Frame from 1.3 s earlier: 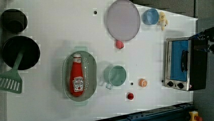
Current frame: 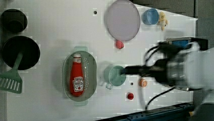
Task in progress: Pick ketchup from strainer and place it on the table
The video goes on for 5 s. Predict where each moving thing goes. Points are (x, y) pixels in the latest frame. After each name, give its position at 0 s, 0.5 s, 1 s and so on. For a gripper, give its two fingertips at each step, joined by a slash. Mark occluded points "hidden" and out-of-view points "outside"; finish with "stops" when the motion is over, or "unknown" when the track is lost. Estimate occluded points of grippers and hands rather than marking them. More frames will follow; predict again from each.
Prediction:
red ketchup bottle: (77, 77) (77, 77) (77, 77) (77, 77) (78, 76) (81, 75) (91, 70) (114, 51) (141, 33) (171, 36) (170, 51)
black robot gripper: (119, 71)/(130, 71) (94, 81)/(104, 81) (74, 88)/(85, 89) (71, 87)/(82, 87) (71, 84)/(80, 85) (74, 83)/(82, 83) (82, 79)/(90, 80) (105, 60)/(114, 62) (133, 41)/(142, 42) (165, 43)/(172, 41) (165, 54)/(172, 55)

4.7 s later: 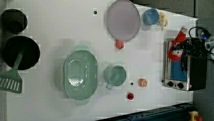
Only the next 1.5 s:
red ketchup bottle: (178, 45) (160, 54) (142, 58) (138, 59)
black robot gripper: (172, 49)/(179, 48) (155, 57)/(162, 58) (140, 59)/(148, 61) (141, 55)/(151, 60)

